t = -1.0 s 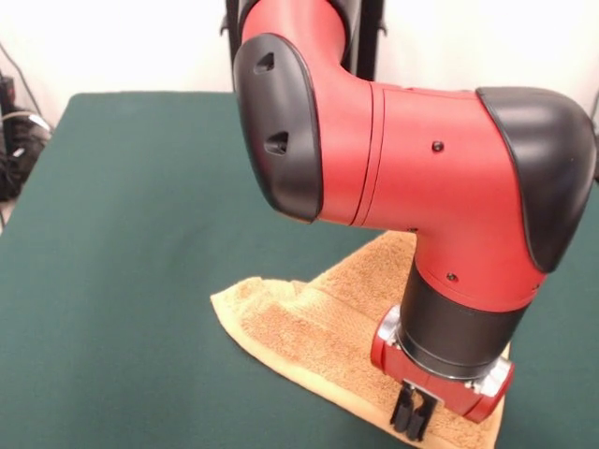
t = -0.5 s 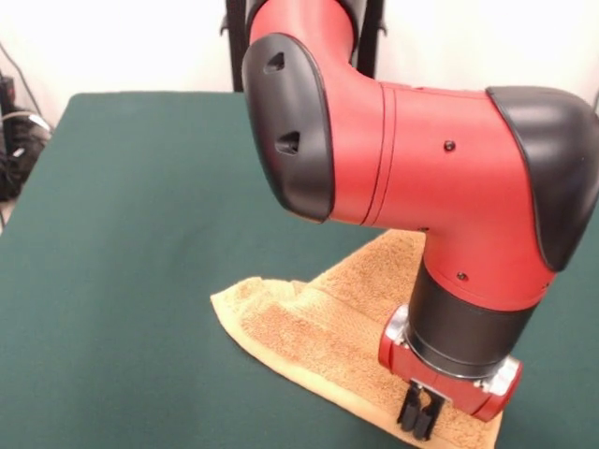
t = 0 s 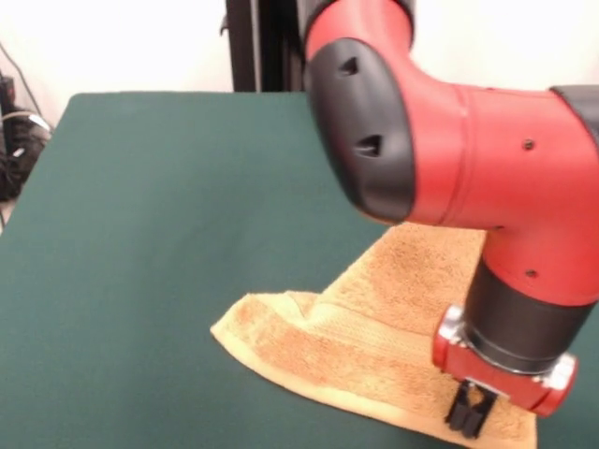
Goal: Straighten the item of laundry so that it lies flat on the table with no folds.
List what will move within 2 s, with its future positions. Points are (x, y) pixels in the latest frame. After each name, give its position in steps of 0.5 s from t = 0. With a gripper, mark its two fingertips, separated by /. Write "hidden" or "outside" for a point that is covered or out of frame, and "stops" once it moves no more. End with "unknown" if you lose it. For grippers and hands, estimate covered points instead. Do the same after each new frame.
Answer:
orange towel: (408, 330) (419, 337) stops
gripper: (461, 437)/(461, 437) (504, 440)/(488, 431) outside/(477, 426) (529, 447)/(482, 424) outside/(486, 428)

